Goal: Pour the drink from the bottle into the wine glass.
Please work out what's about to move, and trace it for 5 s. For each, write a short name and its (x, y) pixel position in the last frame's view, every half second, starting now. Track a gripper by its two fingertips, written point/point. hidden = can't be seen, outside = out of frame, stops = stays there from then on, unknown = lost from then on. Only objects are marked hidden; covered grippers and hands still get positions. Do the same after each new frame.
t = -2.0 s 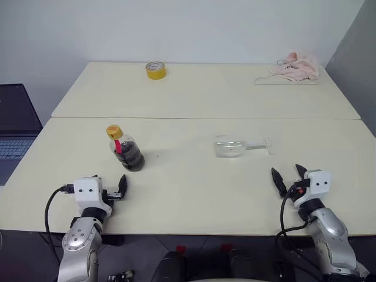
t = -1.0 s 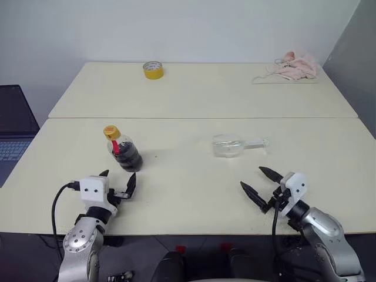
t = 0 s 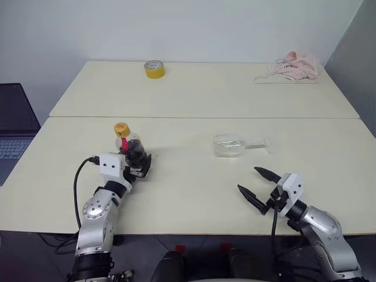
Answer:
bottle of dark drink: (131, 148) (130, 147) (131, 146) (139, 142) (154, 135) (164, 130) (167, 131) stops
yellow bottle cap: (122, 129) (120, 129) (122, 130) (131, 125) (150, 117) (161, 113) (165, 113) stops
left gripper: (125, 152)/(151, 154) (124, 147)/(151, 148) (125, 145)/(148, 146) (133, 140)/(154, 142) (147, 135)/(168, 137) (156, 130)/(176, 133) (160, 131)/(179, 134) stops
right gripper: (237, 185)/(254, 167) (230, 177)/(246, 159) (228, 176)/(243, 157) (215, 159)/(232, 140) (196, 133)/(215, 116) (177, 118)/(199, 103) (162, 116)/(184, 100) (158, 115)/(179, 104) (161, 108)/(180, 103) (158, 113)/(174, 103) (155, 117)/(171, 103)

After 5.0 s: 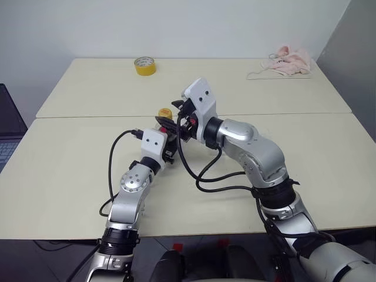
bottle of dark drink: (167, 132) (167, 133) (167, 135) (167, 139) (166, 142) (165, 142) (164, 142) (164, 142) (164, 141) (165, 142) (166, 145)
yellow bottle cap: (166, 115) (166, 115) (167, 117) (165, 123) (162, 126) (161, 127) (161, 126) (160, 126) (161, 125) (161, 127) (161, 131)
left gripper: (160, 132)/(179, 135) (160, 133)/(179, 136) (160, 136)/(177, 141) (160, 140)/(178, 145) (159, 142)/(177, 148) (159, 143)/(177, 148) (158, 142)/(176, 147) (158, 142)/(176, 147) (158, 142)/(176, 147) (157, 143)/(176, 148) (158, 146)/(177, 151)
right gripper: (155, 117)/(171, 103) (158, 119)/(170, 107) (160, 120)/(170, 110) (161, 134)/(167, 115) (157, 143)/(163, 114) (153, 124)/(173, 105) (153, 132)/(170, 111) (152, 128)/(163, 114) (153, 128)/(158, 117) (155, 132)/(156, 119) (156, 131)/(160, 114)

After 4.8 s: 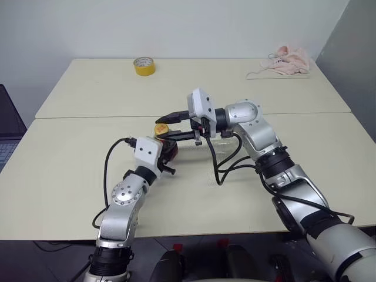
right gripper: (156, 136)/(155, 122) (155, 122)/(167, 102) (151, 128)/(169, 104) (150, 133)/(168, 109) (153, 132)/(170, 108) (170, 126)/(187, 103) (177, 125)/(193, 102) (169, 128)/(184, 104) (160, 131)/(175, 106) (165, 132)/(179, 108) (178, 132)/(192, 109)

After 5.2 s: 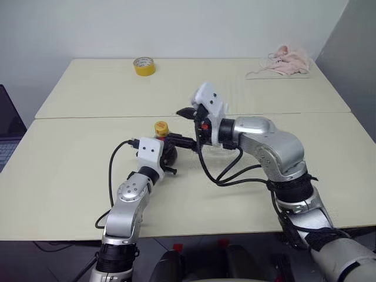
bottle of dark drink: (166, 145) (166, 145) (166, 145) (166, 143) (163, 143) (164, 146) (164, 146) (165, 146) (165, 147) (165, 147) (154, 146)
yellow bottle cap: (162, 128) (162, 128) (162, 127) (161, 126) (158, 126) (160, 129) (160, 129) (162, 128) (169, 126) hidden (282, 145)
left gripper: (159, 145)/(177, 150) (159, 145)/(177, 150) (160, 145)/(177, 150) (159, 144)/(178, 149) (156, 143)/(175, 149) (158, 147)/(176, 152) (158, 147)/(176, 152) (158, 147)/(176, 152) (158, 147)/(176, 152) (158, 147)/(176, 152) (145, 146)/(164, 150)
right gripper: (163, 136)/(176, 113) (152, 132)/(169, 112) (154, 130)/(160, 120) (153, 130)/(157, 118) (150, 130)/(153, 118) (138, 139)/(145, 112) (149, 133)/(159, 109) (154, 130)/(161, 114) (160, 127)/(162, 122) (164, 126)/(164, 124) (192, 156)/(202, 132)

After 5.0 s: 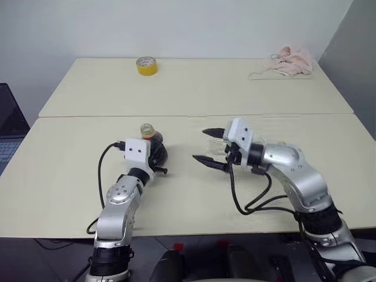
bottle of dark drink: (154, 146) (150, 146) (141, 142) (136, 139) stops
yellow bottle cap: (282, 145) hidden (251, 197) (241, 186) (237, 191) (239, 193) (239, 193) (239, 193) (238, 193) stops
clear wine glass: (239, 145) (239, 145) (239, 145) (239, 145) (239, 145) (239, 145) (239, 145) (239, 145) (239, 144) (239, 144) (234, 137)
left gripper: (145, 146)/(164, 150) (140, 146)/(161, 149) (130, 142)/(152, 143) (125, 140)/(151, 140) (122, 147)/(149, 150) (121, 160)/(147, 163) (156, 150)/(178, 164) (178, 150)/(194, 170) (182, 151)/(198, 170) stops
right gripper: (192, 156)/(202, 132) (201, 165)/(215, 140) (187, 162)/(196, 131) (181, 161)/(190, 131) (180, 162)/(189, 131) (198, 172)/(208, 143) (229, 160)/(247, 139) (254, 150)/(267, 127) (249, 147)/(258, 130) (247, 144)/(251, 133) (240, 141)/(243, 134)

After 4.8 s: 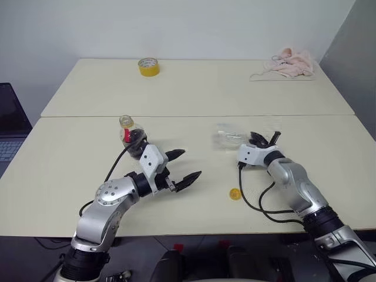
clear wine glass: (241, 137) (223, 136) (205, 135) (195, 132) (199, 135) (204, 138) (207, 140) (210, 139) stops
left gripper: (185, 151)/(201, 171) (180, 155)/(196, 174) (175, 159)/(191, 177) (170, 162)/(186, 179) (170, 160)/(187, 176) (171, 158)/(188, 174) (171, 157)/(188, 174) (164, 160)/(183, 174) (145, 158)/(166, 168) (127, 145)/(151, 153) (126, 138)/(152, 145)
right gripper: (248, 140)/(250, 132) (227, 142)/(231, 136) (206, 144)/(213, 141) (192, 145)/(201, 142) (195, 151)/(207, 142) (199, 158)/(214, 143) (203, 163)/(218, 143) (209, 170)/(223, 147) (216, 182)/(228, 154) (213, 183)/(224, 152) (213, 185)/(223, 154)

